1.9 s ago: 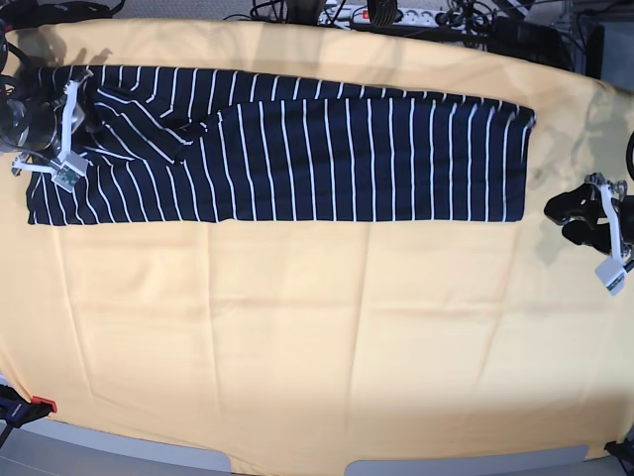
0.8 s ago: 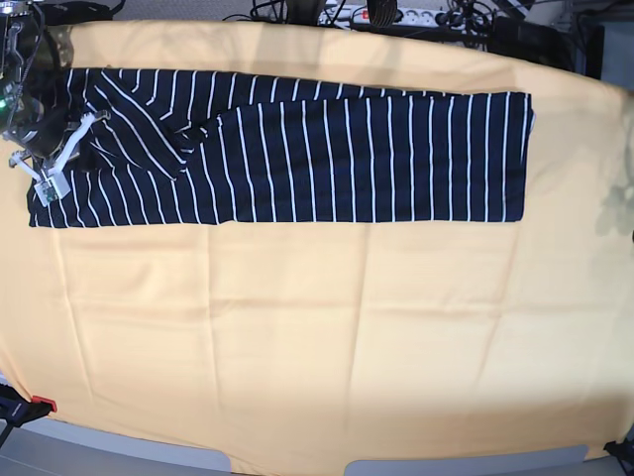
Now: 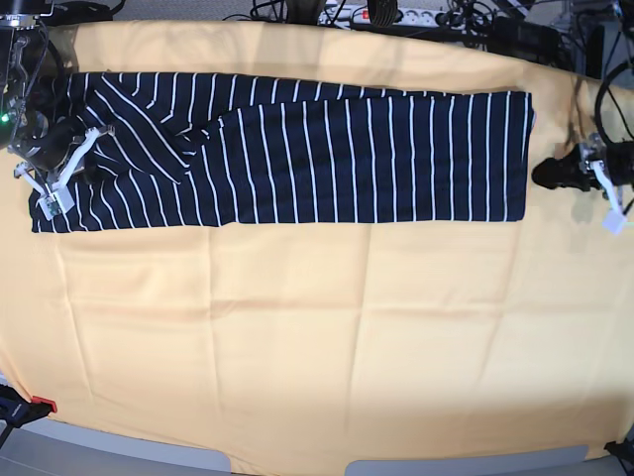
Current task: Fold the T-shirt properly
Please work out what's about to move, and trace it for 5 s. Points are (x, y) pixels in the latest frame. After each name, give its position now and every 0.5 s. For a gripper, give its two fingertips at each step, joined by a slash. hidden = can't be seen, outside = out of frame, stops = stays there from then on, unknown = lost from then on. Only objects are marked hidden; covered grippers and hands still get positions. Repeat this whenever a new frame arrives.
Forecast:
navy white-striped T-shirt: (279, 154) (279, 154) (279, 154) (299, 165) (318, 177) (304, 178) (282, 175) (264, 175) (263, 175) stops
robot's left gripper: (551, 177)/(539, 178) (514, 177)/(503, 178) (494, 182)/(493, 182) (549, 233)/(548, 233) (551, 229)/(550, 228) (424, 210)/(423, 207) (367, 217)/(365, 215) (348, 233)/(333, 217) (392, 216)/(392, 215) (422, 212)/(422, 212) (424, 215)/(424, 215)
robot's right gripper: (109, 176)/(108, 176) (109, 176)/(108, 176) (110, 175)/(109, 176) (130, 204)/(103, 218) (155, 201)/(129, 213) (163, 196)/(137, 209) (163, 194)/(137, 207) (163, 194)/(137, 207) (103, 227)/(72, 237) (88, 173)/(65, 172) (125, 175)/(104, 174)

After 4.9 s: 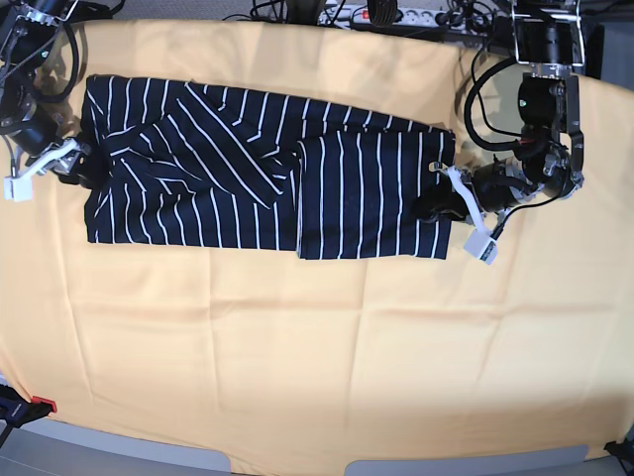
navy white-striped T-shirt: (263, 175) (244, 179) (226, 183) (221, 187) (268, 190) (288, 188) (301, 184) (314, 180) (314, 181) (310, 189) (304, 206)
robot's left gripper: (424, 215)/(424, 215) (422, 214)/(421, 214) (425, 230)/(424, 230) (438, 219)/(438, 219) (437, 212)/(437, 212) (446, 212)/(446, 212) (483, 229)/(481, 228) (454, 203)/(454, 203) (355, 100)/(355, 99) (362, 114)/(362, 114) (390, 207)/(390, 207)
robot's right gripper: (113, 174)/(92, 172) (154, 164)/(150, 165) (81, 188)/(78, 189) (131, 205)/(127, 207) (253, 225)/(249, 229) (367, 201)/(343, 228) (426, 204)/(403, 252) (310, 322)/(309, 323) (245, 276)/(244, 277) (264, 237)/(264, 238) (257, 183)/(257, 184)

